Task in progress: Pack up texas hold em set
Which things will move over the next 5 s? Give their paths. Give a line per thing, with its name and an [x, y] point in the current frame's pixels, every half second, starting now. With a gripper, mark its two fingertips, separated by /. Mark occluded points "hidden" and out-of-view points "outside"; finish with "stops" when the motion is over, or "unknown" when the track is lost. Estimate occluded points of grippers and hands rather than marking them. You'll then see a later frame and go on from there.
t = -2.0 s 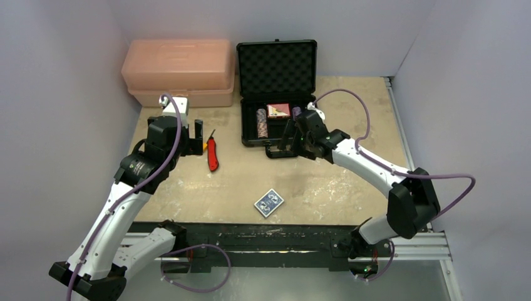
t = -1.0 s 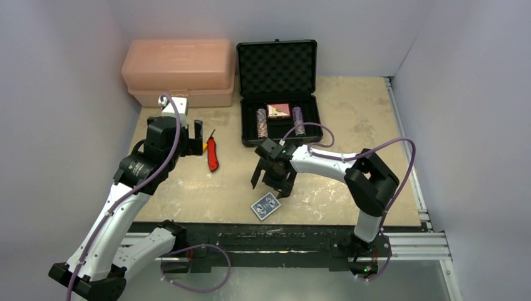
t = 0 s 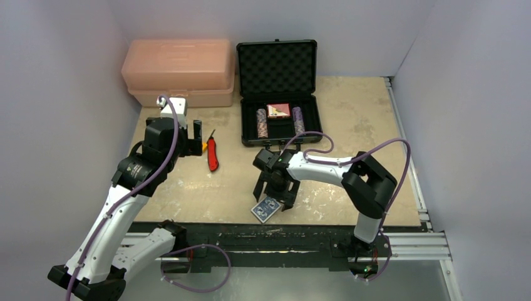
blue card deck: [266, 208] [266, 209] [268, 201] [279, 187] [283, 186] [282, 188] [280, 190] [278, 189] stops
robot's right gripper: [259, 201]/[281, 210] [260, 203]/[277, 209] [264, 195]/[280, 201] [278, 174]/[299, 182] [285, 171]/[307, 179] [276, 178]/[297, 187] [269, 186]/[291, 195] [270, 185]/[289, 189] [268, 176]/[290, 173] [263, 178]/[286, 181] [266, 189]/[288, 193]

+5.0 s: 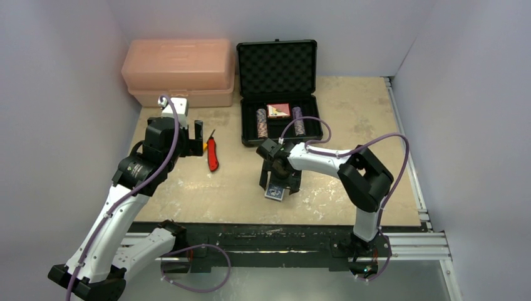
blue card deck: [276, 187] [277, 186] [278, 185] [277, 160] [275, 143] [279, 130] stops
robot's right gripper: [266, 189]/[288, 193] [267, 188]/[286, 192] [270, 187]/[286, 189] [269, 164]/[285, 161] [270, 142]/[283, 132] [275, 123]/[286, 111] [278, 132]/[281, 116] [277, 133]/[277, 118] [282, 134]/[282, 119] [283, 134]/[283, 119] [282, 127]/[282, 106]

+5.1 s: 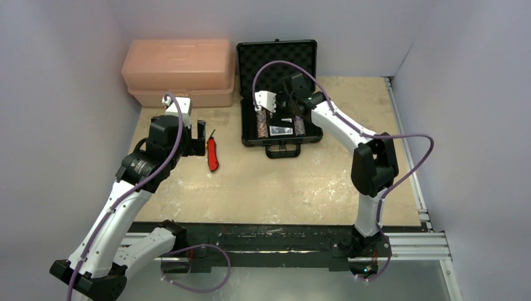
robot's right gripper: [278, 121]/[280, 98] [266, 110]/[278, 98] [271, 117]/[276, 115] [265, 108]/[275, 107] [271, 110]/[277, 110] [274, 118]/[279, 118] [275, 118]/[279, 118] [275, 119]/[280, 119] [272, 108]/[278, 108] [275, 119]/[280, 119] [277, 120]/[281, 120]

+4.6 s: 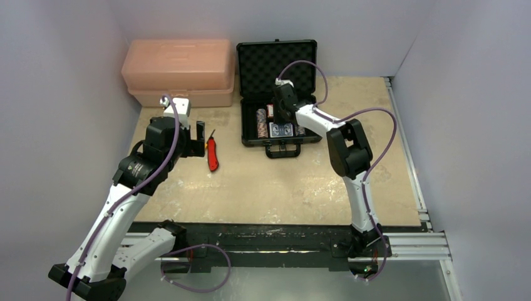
robot's right gripper: [276, 119]/[280, 119] [277, 120]/[281, 120] [277, 121]/[281, 121] [276, 121]/[279, 121] [273, 129]/[281, 129] [275, 129]/[280, 129] [274, 120]/[278, 120] [275, 125]/[279, 125] [278, 127]/[282, 127] [281, 105]/[290, 105] [284, 92]/[308, 92]

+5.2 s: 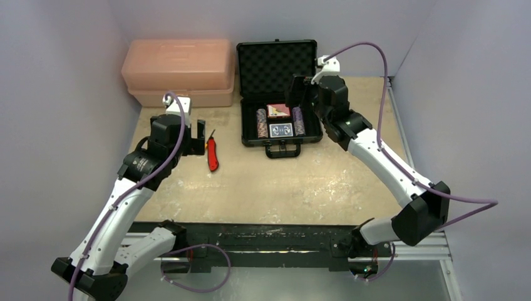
blue card deck: [281, 130] [281, 130] [281, 130] [281, 130] [281, 131] [279, 133] [277, 137] [271, 143] [266, 147] stops
black poker case: [279, 97] [279, 97] [279, 97] [279, 97] [279, 98] [280, 99] [282, 104] [283, 110] [282, 114] stops
red card deck: [279, 111] [279, 111] [279, 111] [279, 111] [279, 112] [279, 113] [279, 117] [278, 124] [277, 128] stops
reddish poker chip stack: [262, 123] [262, 123] [262, 123] [262, 123] [262, 124] [261, 124] [259, 127] [256, 131] [252, 132] stops
purple poker chip stack: [299, 121] [299, 121] [299, 121] [299, 121] [298, 123] [298, 125] [296, 131] [291, 142] [287, 148] [283, 150] [283, 150]
robot's left gripper: [172, 137]/[200, 139] [173, 137]/[201, 139] [187, 141]/[213, 145] [196, 144]/[219, 149] [196, 144]/[219, 148] stops
robot's right gripper: [285, 90]/[310, 90] [281, 96]/[304, 95] [287, 111]/[311, 113] [311, 122]/[330, 126] [320, 129]/[325, 129] [321, 130]/[321, 130] [319, 143]/[319, 143] [307, 159]/[307, 159] [293, 171]/[293, 171] [284, 143]/[300, 145] [309, 86]/[323, 92]

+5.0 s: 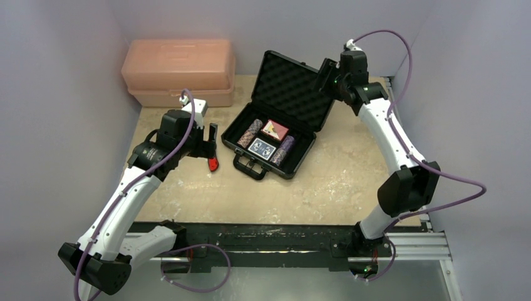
black poker case: [281, 116] [281, 116] [281, 116] [281, 116] [280, 116] [278, 118] [275, 122] [273, 130] [272, 134] stops
robot's left gripper: [192, 142]/[215, 146] [191, 141]/[214, 146] [191, 141]/[213, 145] [207, 146]/[228, 150] [255, 126]/[271, 126] [270, 96]/[285, 95] [267, 102]/[281, 100] [259, 111]/[273, 111] [253, 124]/[266, 124] [245, 141]/[258, 141] [237, 152]/[251, 152]
robot's right gripper: [311, 84]/[325, 89] [340, 55]/[349, 61] [346, 69]/[349, 72] [333, 78]/[335, 80] [324, 84]/[326, 86] [315, 87]/[317, 89] [303, 97]/[304, 98] [293, 103]/[295, 104] [288, 106]/[290, 107] [276, 112]/[278, 112] [267, 127]/[269, 127]

